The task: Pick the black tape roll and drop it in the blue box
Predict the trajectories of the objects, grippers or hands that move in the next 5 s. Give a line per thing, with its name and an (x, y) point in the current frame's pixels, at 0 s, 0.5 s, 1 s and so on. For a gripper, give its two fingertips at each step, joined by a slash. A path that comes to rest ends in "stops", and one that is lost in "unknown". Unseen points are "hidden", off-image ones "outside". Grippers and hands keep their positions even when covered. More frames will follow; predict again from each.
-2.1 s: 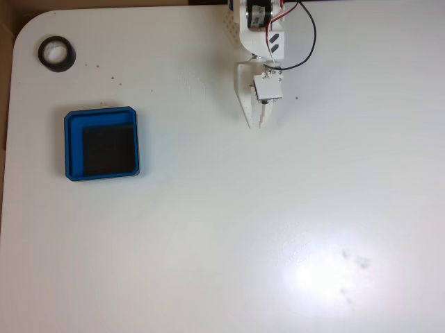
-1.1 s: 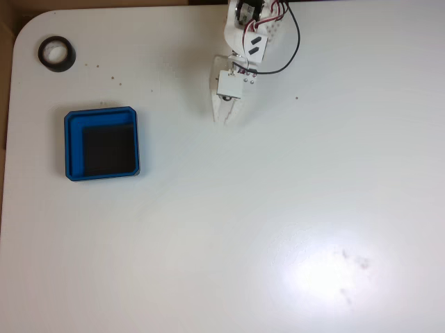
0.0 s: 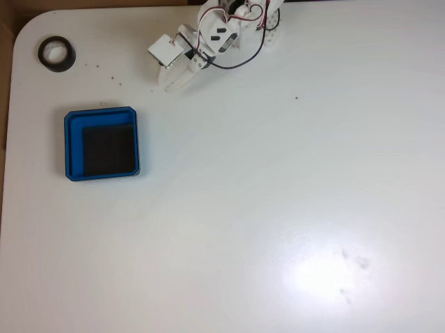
gripper: (156, 83)/(156, 83) (145, 67)/(145, 67) (137, 51)/(137, 51) (125, 39)/(125, 39) (125, 39)/(125, 39) (126, 42)/(126, 42) (90, 43)/(90, 43) (57, 48)/(57, 48) (57, 50)/(57, 50) (62, 59)/(62, 59) (66, 48)/(66, 48)

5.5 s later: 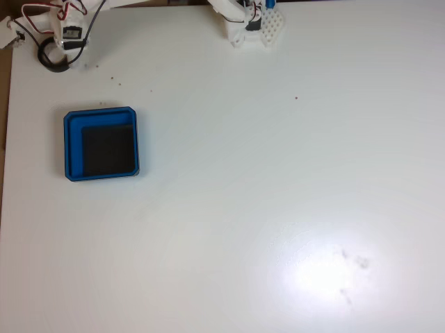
black tape roll: (57, 54) (57, 55) (56, 55) (56, 56) (56, 56) (56, 56) (57, 55) (58, 52) (60, 50) (63, 47) (73, 40)
gripper: (67, 48)/(60, 61) (67, 45)/(57, 62) (67, 51)/(58, 68) (64, 57)/(54, 73) (64, 57)/(54, 73) (64, 57)/(54, 73) (64, 57)/(54, 73) (64, 56)/(60, 63) (64, 56)/(63, 57) (64, 56)/(63, 57) (74, 37)/(74, 38)

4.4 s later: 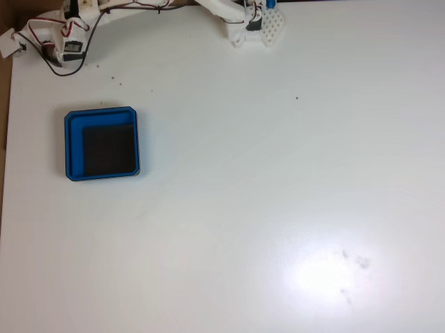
black tape roll: (60, 50) (74, 35) (72, 59) (83, 92) (95, 126) (98, 128) (99, 130) (107, 137) (113, 142) stops
gripper: (64, 56)/(63, 57) (76, 43)/(76, 44) (79, 66)/(79, 66) (110, 115)/(110, 116) (102, 134)/(102, 134) (104, 135)/(104, 136) (104, 135)/(105, 140) (104, 135)/(105, 141) (106, 123)/(107, 129) (134, 93)/(136, 98) (161, 88)/(164, 92)

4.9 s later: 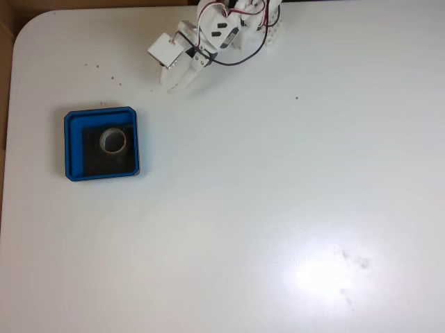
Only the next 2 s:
gripper: (157, 85)/(160, 89) (178, 103)/(182, 106) (246, 127)/(252, 128) (257, 127)/(257, 127) (257, 127)/(257, 127)

